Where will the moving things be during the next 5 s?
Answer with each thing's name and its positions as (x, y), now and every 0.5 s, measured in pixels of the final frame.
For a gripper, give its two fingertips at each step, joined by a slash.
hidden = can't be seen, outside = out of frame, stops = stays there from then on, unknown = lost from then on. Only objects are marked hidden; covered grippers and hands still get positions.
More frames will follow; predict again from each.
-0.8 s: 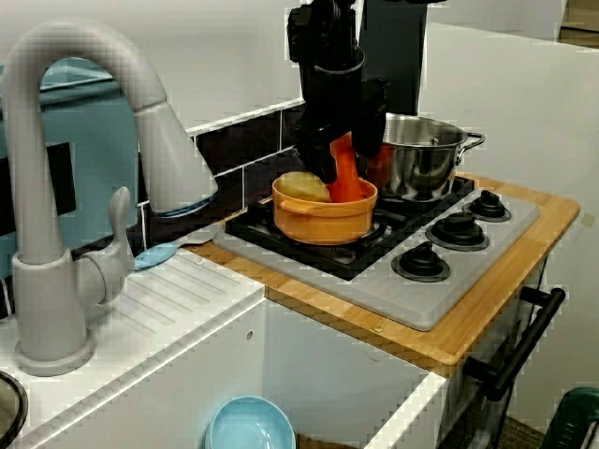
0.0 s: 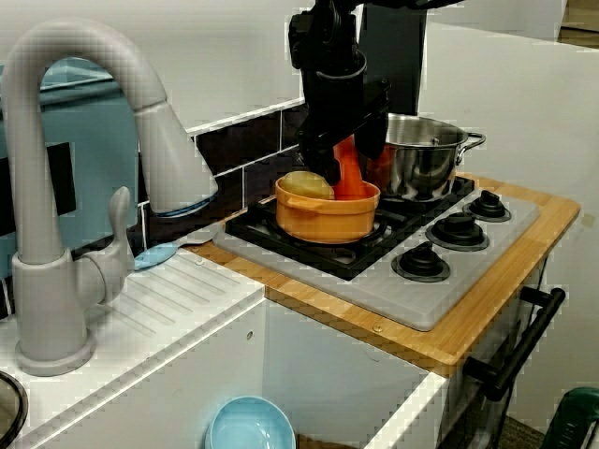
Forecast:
red-orange toy carrot: (349, 179) (349, 179) (348, 178) (346, 178) (349, 164) (353, 146) (358, 129) (345, 128) (320, 138) (356, 118) (391, 97)
orange casserole dish: (328, 208) (329, 208) (330, 208) (333, 208) (336, 208) (339, 209) stops
yellow toy potato: (307, 190) (311, 189) (317, 190) (326, 191) (333, 193) (339, 194) (345, 196) stops
black robot gripper: (333, 181)/(373, 155) (329, 180)/(370, 156) (324, 179)/(366, 157) (316, 179)/(360, 159) (317, 166)/(359, 145) (320, 150)/(359, 126) (323, 134)/(359, 108) (309, 134)/(344, 108) (284, 144)/(320, 120) (322, 124)/(357, 101) (360, 104)/(394, 82)

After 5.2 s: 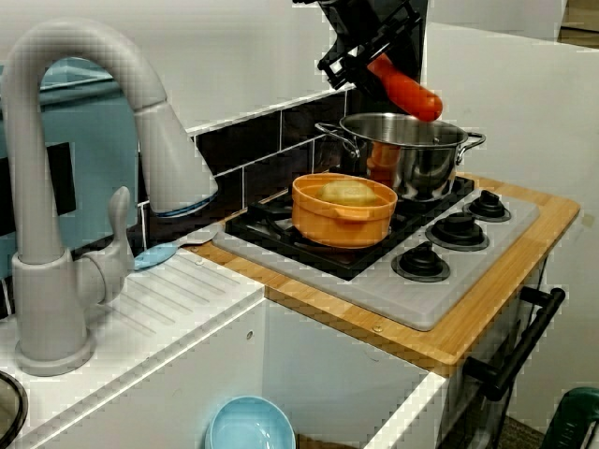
red-orange toy carrot: (405, 89) (412, 92) (419, 94) hidden hidden hidden hidden hidden hidden hidden hidden
black robot gripper: (375, 96)/(409, 74) (383, 100)/(415, 77) (391, 103)/(421, 80) (388, 107)/(420, 82) (379, 111)/(413, 84) (370, 115)/(406, 86) (364, 117)/(402, 87) stops

